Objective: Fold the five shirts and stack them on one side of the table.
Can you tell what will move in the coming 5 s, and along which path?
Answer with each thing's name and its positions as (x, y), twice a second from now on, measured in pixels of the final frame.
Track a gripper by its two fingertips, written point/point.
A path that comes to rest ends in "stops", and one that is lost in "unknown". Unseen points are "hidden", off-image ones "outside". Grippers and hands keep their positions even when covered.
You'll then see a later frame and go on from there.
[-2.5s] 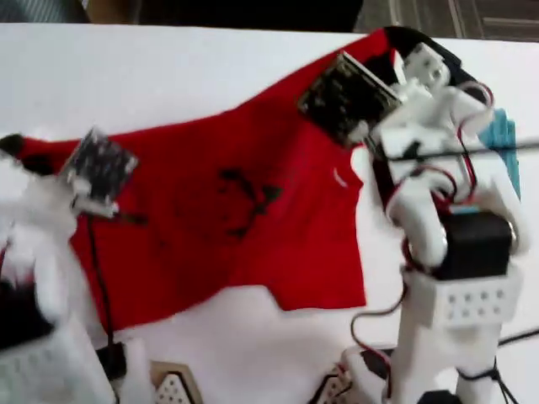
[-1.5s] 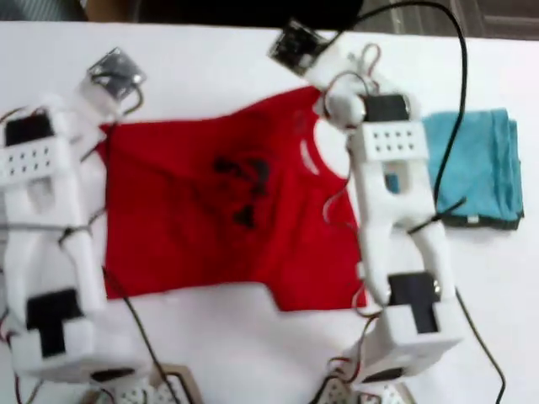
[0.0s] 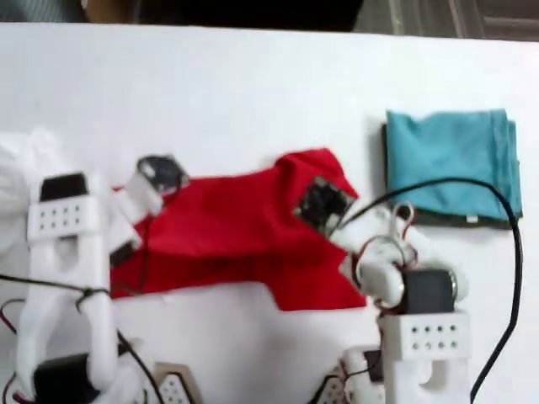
left gripper: (109, 241)/(115, 248) (114, 269)/(120, 276) (115, 281)/(122, 288) (108, 281)/(123, 290) (101, 263)/(129, 272) (113, 231)/(143, 239) (117, 202)/(141, 209) (106, 181)/(118, 185) (89, 179)/(112, 182) (106, 195)/(114, 199) (92, 184)/(107, 190)
right gripper: (365, 274)/(373, 266) (360, 297)/(368, 290) (359, 306)/(368, 298) (366, 297)/(382, 283) (365, 263)/(389, 245) (344, 213)/(362, 200) (334, 185)/(346, 176) (342, 187)/(352, 180) (351, 178)/(364, 168) (351, 180)/(361, 173) (346, 198)/(356, 191)

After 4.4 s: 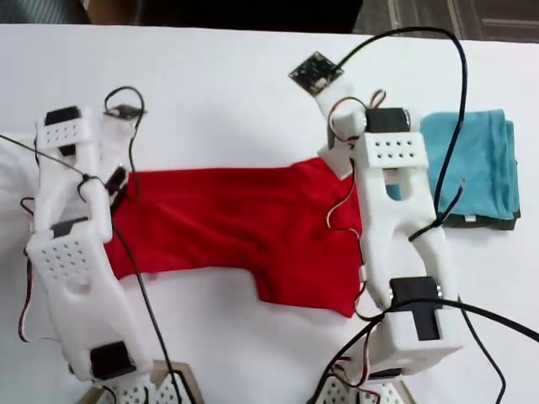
red T-shirt: (245, 229) (241, 224) (241, 224) (239, 224) stops
left gripper: (108, 199)/(115, 202) (96, 186)/(108, 191) (87, 205)/(106, 211) (88, 243)/(104, 248) (83, 250)/(93, 254) (67, 224)/(88, 229) (108, 226)/(119, 230) (113, 228)/(122, 231) stops
right gripper: (352, 175)/(362, 168) (346, 195)/(357, 188) (344, 204)/(355, 197) (344, 204)/(355, 197) (344, 204)/(355, 197) (317, 263)/(326, 253) (302, 311)/(313, 289) (296, 318)/(306, 293) (291, 312)/(301, 292) (292, 301)/(297, 293) (298, 266)/(305, 258)

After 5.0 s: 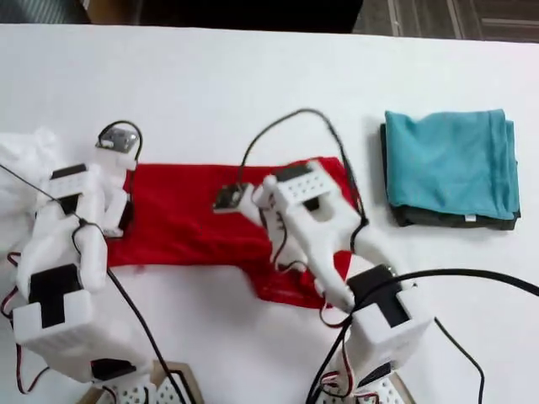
red T-shirt: (235, 222) (229, 214) (229, 214) (232, 221) (232, 221) (232, 221) (232, 220) (227, 213) (220, 205) stops
right gripper: (298, 266)/(305, 258) (290, 221)/(297, 214) (291, 197)/(299, 190) (299, 205)/(308, 195) (289, 262)/(300, 245) (286, 307)/(298, 284) (293, 299)/(301, 287) (301, 248)/(308, 241) (297, 194)/(304, 187) (287, 174)/(296, 166) (299, 168)/(311, 157)

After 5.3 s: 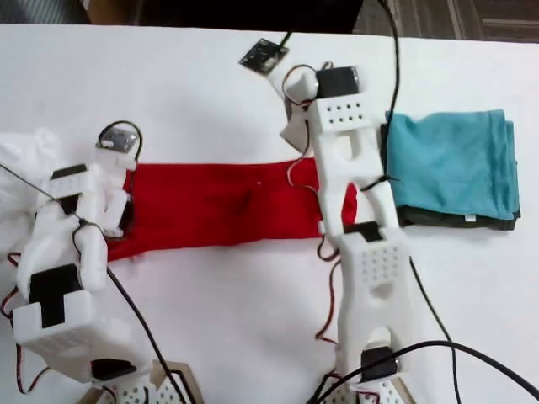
right gripper: (312, 157)/(327, 147) (320, 208)/(331, 199) (316, 200)/(326, 193) (334, 171)/(344, 163) (325, 170)/(339, 162) (314, 185)/(333, 176) (307, 194)/(326, 183) (311, 184)/(325, 175) (317, 175)/(328, 167) (314, 178)/(329, 170) (262, 215)/(274, 207)

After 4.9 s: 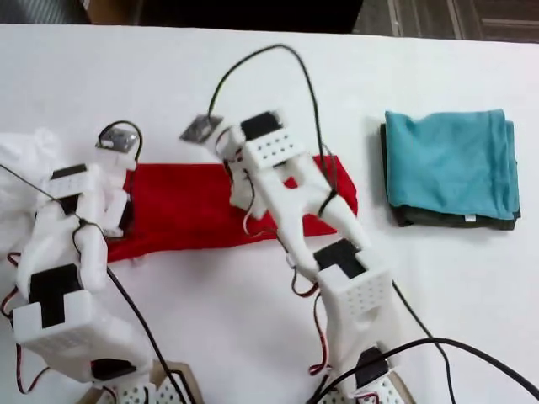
red T-shirt: (220, 205) (220, 205) (220, 205) (219, 205) (206, 205) (232, 205) (266, 204) (276, 205) (276, 205) (280, 211) (280, 212)
left gripper: (113, 228)/(122, 231) (92, 228)/(115, 231) (71, 227)/(108, 231) (71, 233)/(114, 237) (78, 219)/(94, 224) (136, 198)/(144, 204) (232, 193)/(239, 201) (280, 200)/(286, 209) (260, 183)/(290, 202) (210, 185)/(231, 194) (205, 188)/(216, 194)
right gripper: (254, 217)/(266, 209) (293, 207)/(304, 199) (332, 197)/(343, 190) (338, 197)/(348, 189) (368, 216)/(379, 210) (379, 286)/(390, 283) (406, 322)/(417, 322) stops

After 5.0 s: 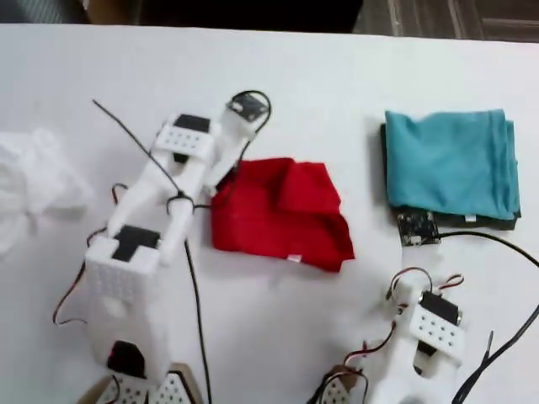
left gripper: (205, 188)/(216, 194) (148, 213)/(166, 218) (104, 249)/(123, 253) (106, 297)/(117, 300) stops
right gripper: (405, 322)/(416, 322) (370, 287)/(384, 280) (332, 259)/(351, 244) (312, 233)/(332, 217) (330, 176)/(340, 169) (317, 165)/(332, 155) (310, 178)/(328, 168) (315, 218)/(328, 210) (318, 246)/(328, 239) (325, 230)/(337, 223) (333, 218)/(345, 214)

